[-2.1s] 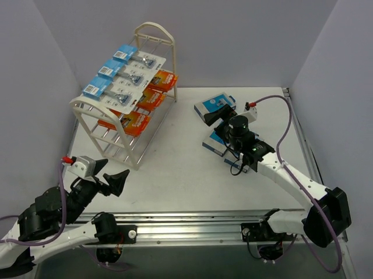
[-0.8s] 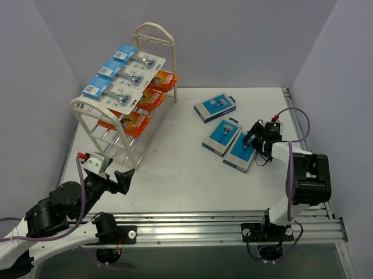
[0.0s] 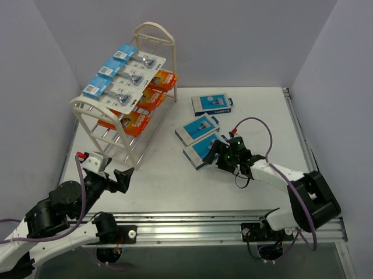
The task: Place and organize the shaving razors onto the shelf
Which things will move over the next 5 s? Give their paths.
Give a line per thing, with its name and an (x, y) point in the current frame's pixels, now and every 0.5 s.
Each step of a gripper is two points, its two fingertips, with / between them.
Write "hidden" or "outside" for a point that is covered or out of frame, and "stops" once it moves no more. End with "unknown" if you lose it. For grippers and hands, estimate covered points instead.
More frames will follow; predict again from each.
blue Harry's razor box: (206, 150) (206, 150) (206, 150) (196, 155) (188, 159) stops
robot's right gripper: (204, 160)/(217, 166) (222, 138)/(234, 143) (217, 141)/(228, 144) (211, 150)/(218, 152) (202, 158)/(210, 160) (209, 160)/(219, 164) (207, 158)/(216, 162) (203, 154)/(212, 159) (202, 154)/(209, 158) (206, 158)/(210, 160) (207, 159)/(208, 159)

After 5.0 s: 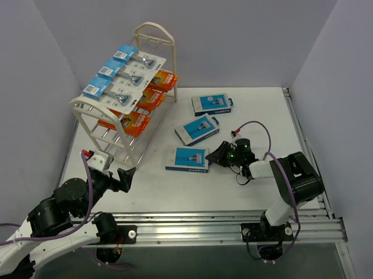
blue Harry's razor box: (187, 159) (186, 161) (188, 163) (188, 159) (187, 154) (184, 144) (178, 129) (171, 120) (164, 113) (157, 105) (154, 102)
robot's right gripper: (207, 159)/(208, 159) (206, 160)/(207, 161) (208, 163)/(209, 164) (207, 157)/(208, 158) (207, 152)/(208, 153) (205, 142)/(206, 143) (199, 127)/(199, 128) (192, 119)/(193, 120) (182, 109)/(182, 110) (174, 101)/(174, 102) (171, 101)/(172, 102)

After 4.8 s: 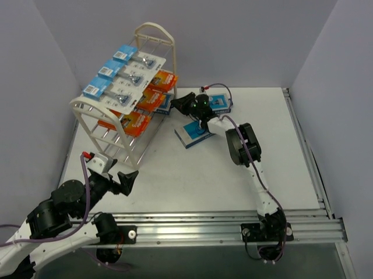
blue Harry's razor box: (197, 131) (197, 131) (197, 131) (197, 131) (199, 133) (203, 137) (206, 140) (206, 140) (206, 140) (205, 141) (202, 142)
robot's right gripper: (171, 101)/(171, 101) (172, 98)/(173, 99) (171, 102)/(172, 103) (170, 98)/(172, 104) (173, 101)/(176, 108) (184, 107)/(187, 116) (204, 119)/(210, 127) (220, 121)/(228, 127) (218, 127)/(228, 131) (218, 126)/(229, 130) (212, 131)/(220, 133)

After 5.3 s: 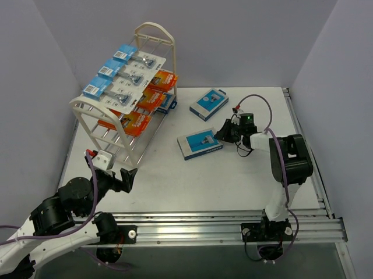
blue Harry's razor box: (200, 144) (195, 160) (190, 149) (172, 134) (156, 127) (145, 121) (144, 118) stops
robot's right gripper: (215, 137)/(216, 137) (208, 162)/(209, 162) (213, 153)/(213, 153) (192, 133)/(192, 134) (168, 126)/(169, 127) (160, 123)/(161, 123) (159, 119)/(160, 119) (159, 118)/(160, 119) (160, 118)/(161, 119) (158, 116)/(163, 121) (178, 120)/(184, 127)

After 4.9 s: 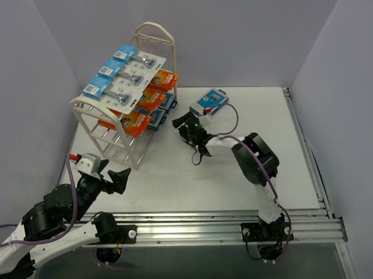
blue Harry's razor box: (209, 104) (209, 104) (209, 104) (209, 105) (206, 110) (197, 128) (194, 138) (194, 138) (194, 138) (194, 139) (191, 142)
robot's right gripper: (174, 121)/(180, 128) (193, 96)/(205, 103) (207, 101)/(221, 105) (212, 104)/(218, 106) (212, 111)/(214, 112) (200, 137)/(204, 138) (211, 128)/(222, 132) (206, 123)/(217, 125) (204, 125)/(213, 126) (202, 127)/(210, 128) (206, 134)/(207, 134)

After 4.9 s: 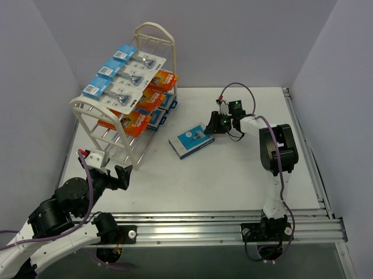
blue Harry's razor box: (192, 141) (189, 150) (187, 156) (191, 154) (184, 154) (176, 143) (163, 144) (155, 140) (150, 141) (146, 142) (143, 142)
robot's right gripper: (205, 132)/(207, 132) (204, 146)/(205, 147) (205, 151)/(206, 151) (209, 149)/(210, 149) (204, 149)/(205, 150) (195, 139)/(196, 140) (180, 138)/(181, 139) (172, 135)/(173, 136) (168, 139)/(168, 140) (163, 141)/(164, 142) (159, 142)/(159, 143)

